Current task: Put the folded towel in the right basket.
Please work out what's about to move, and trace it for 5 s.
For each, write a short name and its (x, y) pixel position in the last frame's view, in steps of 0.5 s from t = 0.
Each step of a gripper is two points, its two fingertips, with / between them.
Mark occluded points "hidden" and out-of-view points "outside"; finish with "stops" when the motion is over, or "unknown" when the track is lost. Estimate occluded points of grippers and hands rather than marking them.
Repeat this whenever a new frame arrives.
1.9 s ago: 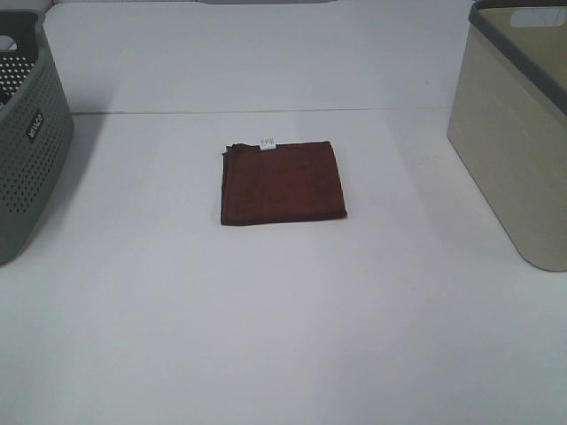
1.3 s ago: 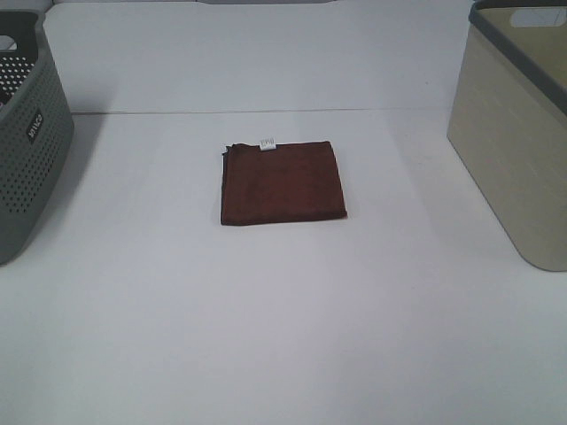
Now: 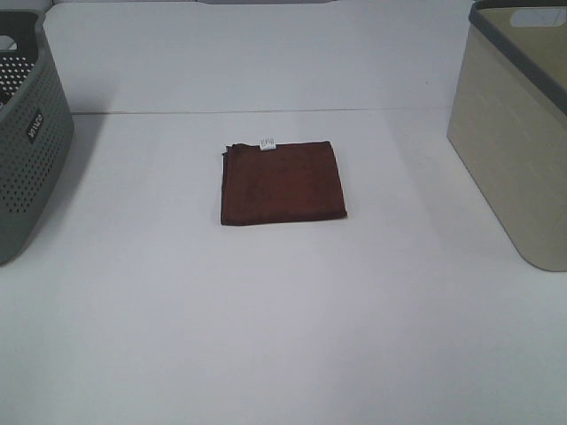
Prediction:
black robot gripper: outside outside outside outside outside outside (559, 169)/(565, 166) (489, 171)/(535, 168) (382, 157)/(449, 158) (319, 144)/(372, 155) (302, 151)/(347, 166)

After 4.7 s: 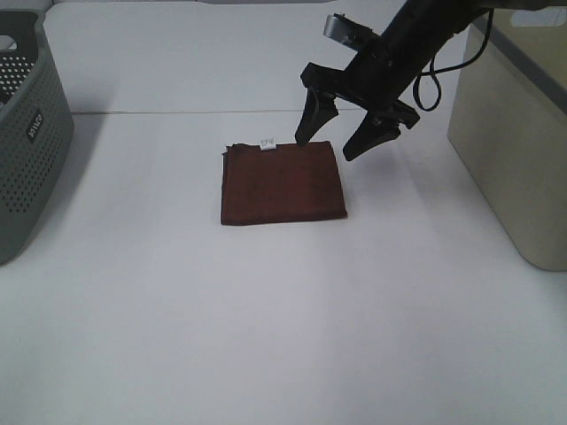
folded brown towel: (282, 183) (282, 183) (282, 183) (252, 185) (260, 185) (290, 177) (377, 130) (464, 84) (527, 50) hidden hidden
black robot gripper: (300, 143)/(348, 159) (303, 157)/(346, 173) (306, 170)/(344, 186) (280, 184)/(297, 188) (286, 175)/(296, 176) (297, 163)/(304, 164) outside outside outside outside outside

